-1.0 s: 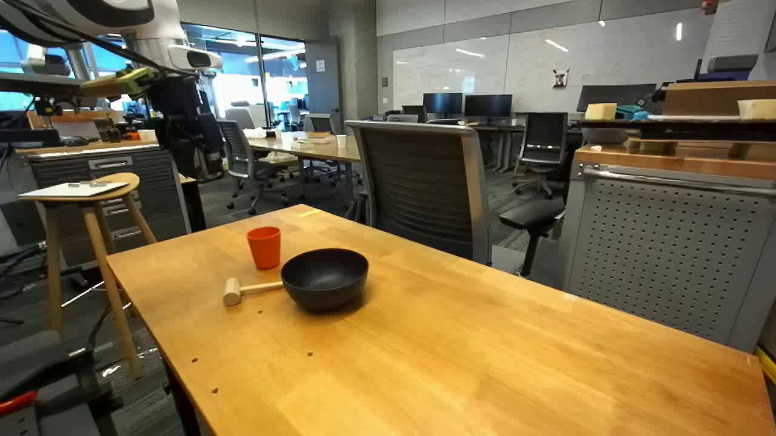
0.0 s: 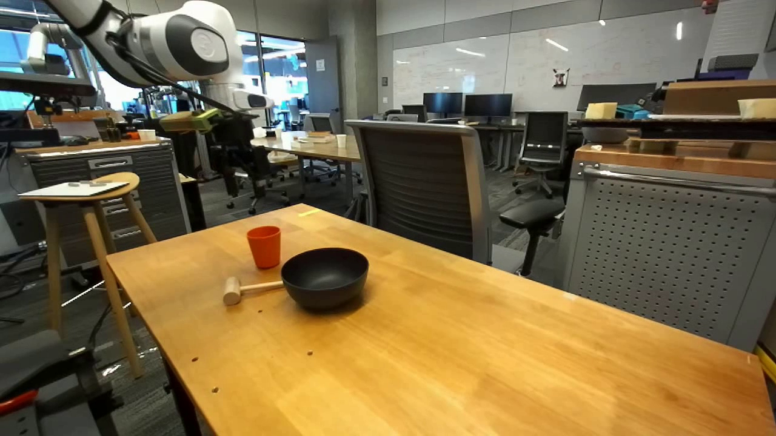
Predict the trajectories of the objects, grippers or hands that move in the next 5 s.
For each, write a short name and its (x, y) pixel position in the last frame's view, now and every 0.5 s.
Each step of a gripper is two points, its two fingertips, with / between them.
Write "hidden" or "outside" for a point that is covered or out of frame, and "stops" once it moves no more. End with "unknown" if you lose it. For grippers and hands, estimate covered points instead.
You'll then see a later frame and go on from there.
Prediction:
orange plastic cup: (264, 247) (264, 247) (264, 247) (264, 248) (265, 247) (285, 229) (297, 222) (302, 231) (301, 250) (307, 270) (315, 272)
gripper: (261, 198)/(235, 195) (284, 222)/(259, 218) (282, 243)/(259, 235) (282, 256)/(268, 250) (276, 252)/(275, 252) (294, 238)/(293, 237) (308, 219)/(307, 218) (306, 237)/(305, 236) (299, 253)/(299, 253) (304, 275)/(305, 274) (311, 276)/(313, 267)

